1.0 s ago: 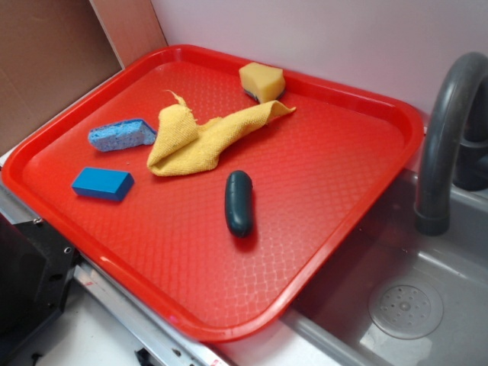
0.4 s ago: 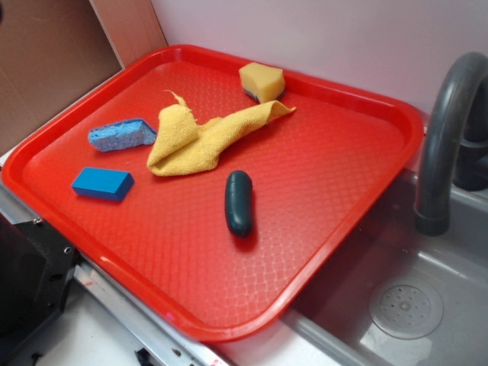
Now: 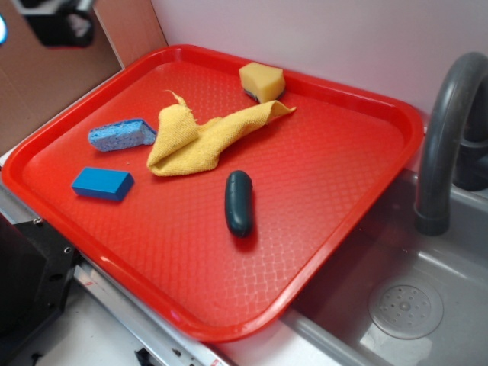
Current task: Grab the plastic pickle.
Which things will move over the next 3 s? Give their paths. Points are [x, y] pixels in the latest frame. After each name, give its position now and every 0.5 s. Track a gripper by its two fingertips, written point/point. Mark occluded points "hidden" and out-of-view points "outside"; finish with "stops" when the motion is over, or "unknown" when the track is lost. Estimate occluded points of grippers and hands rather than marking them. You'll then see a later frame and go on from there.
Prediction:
dark green plastic pickle: [239, 204] [239, 204] [239, 204] [247, 205] [241, 199] [197, 162] [148, 91]
robot's right gripper: [9, 41]/[79, 38] [117, 100]/[186, 81] [192, 165]/[257, 158] [228, 200]/[289, 199] [243, 204]/[284, 203] [197, 160]/[237, 159] [119, 41]/[158, 44]

